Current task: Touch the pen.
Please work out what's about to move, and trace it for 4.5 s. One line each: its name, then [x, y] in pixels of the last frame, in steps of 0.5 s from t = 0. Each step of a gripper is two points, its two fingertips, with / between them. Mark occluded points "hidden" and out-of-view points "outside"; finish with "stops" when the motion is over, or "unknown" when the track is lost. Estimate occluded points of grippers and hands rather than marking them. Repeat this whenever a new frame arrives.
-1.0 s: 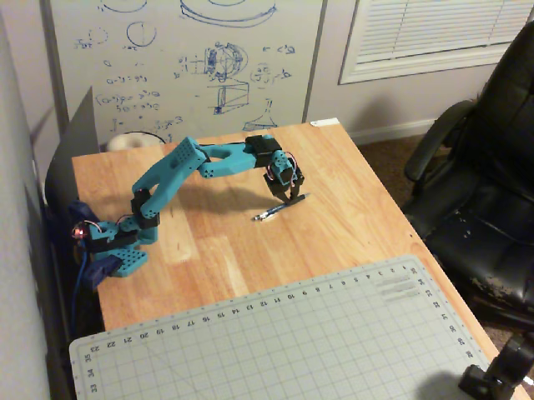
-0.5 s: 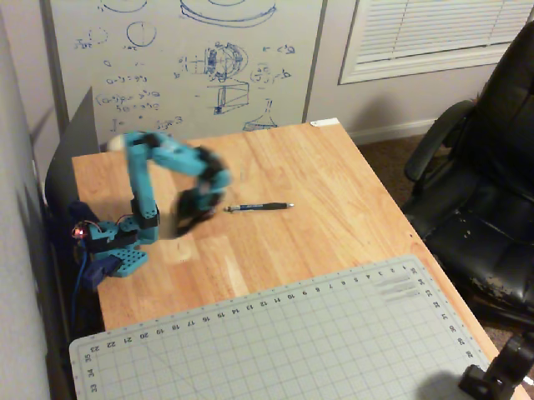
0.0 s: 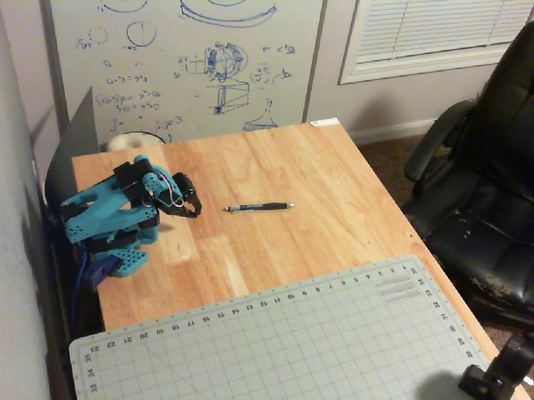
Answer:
robot gripper: [196, 217]/[199, 213] [196, 217]/[199, 213] [204, 211]/[207, 207] [224, 200]/[227, 197] [251, 186]/[255, 184] [254, 202]/[257, 200] [254, 205]/[257, 204] [255, 208]/[259, 206] stops

